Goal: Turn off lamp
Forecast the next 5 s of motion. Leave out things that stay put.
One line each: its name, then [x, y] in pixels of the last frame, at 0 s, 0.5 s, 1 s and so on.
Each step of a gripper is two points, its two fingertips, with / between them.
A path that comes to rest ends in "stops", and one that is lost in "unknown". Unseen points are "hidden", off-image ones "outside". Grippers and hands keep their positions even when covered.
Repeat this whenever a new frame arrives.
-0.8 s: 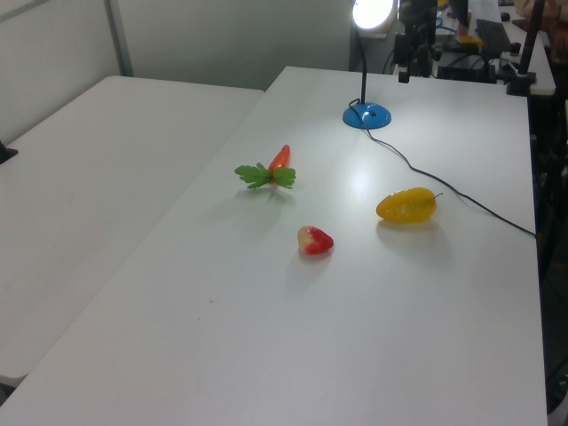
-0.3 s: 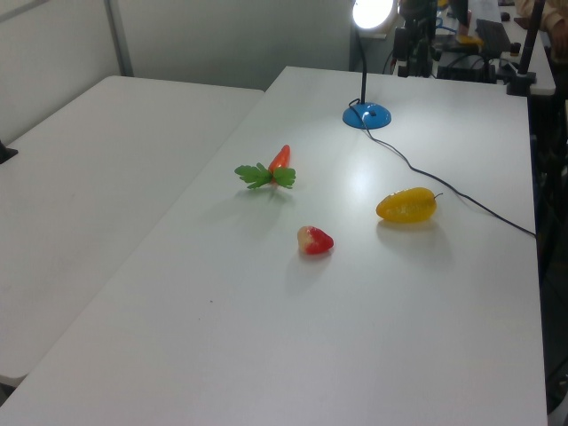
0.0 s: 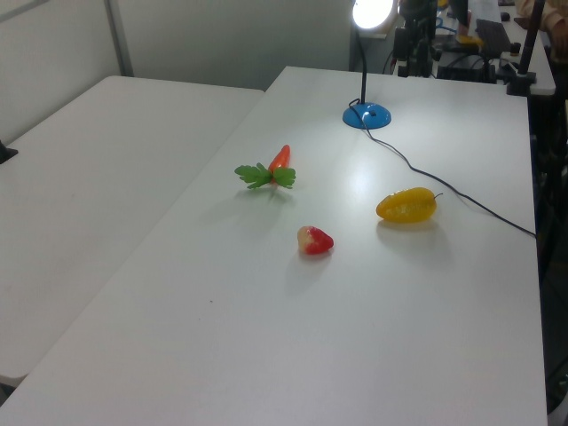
gripper: [421, 64]/[403, 77] [421, 63]/[404, 77] [420, 61]/[403, 74] [421, 57]/[404, 70] [415, 67]/[409, 72] [406, 69]/[406, 69] [387, 64]/[387, 64] [383, 58]/[382, 58] [372, 70]/[372, 70] [370, 87]/[370, 87] [377, 98]/[377, 98]

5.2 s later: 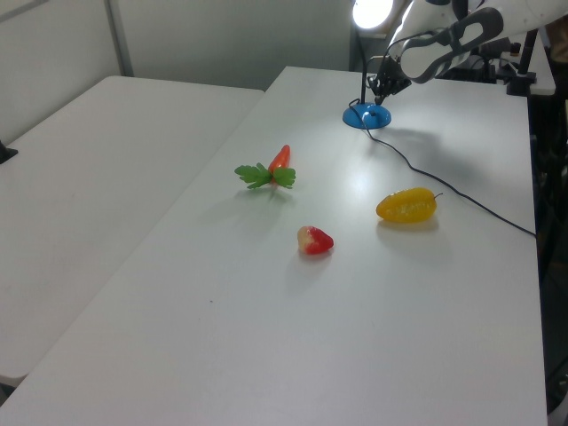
gripper: [378, 102]/[378, 102] [378, 107]/[378, 107] [376, 107]/[376, 107] [375, 108]/[374, 108] [373, 110]/[373, 110] [371, 111]/[371, 111] [371, 112]/[371, 112] [377, 120]/[376, 120] [381, 118]/[381, 118] [393, 107]/[393, 107] [427, 88]/[424, 90]

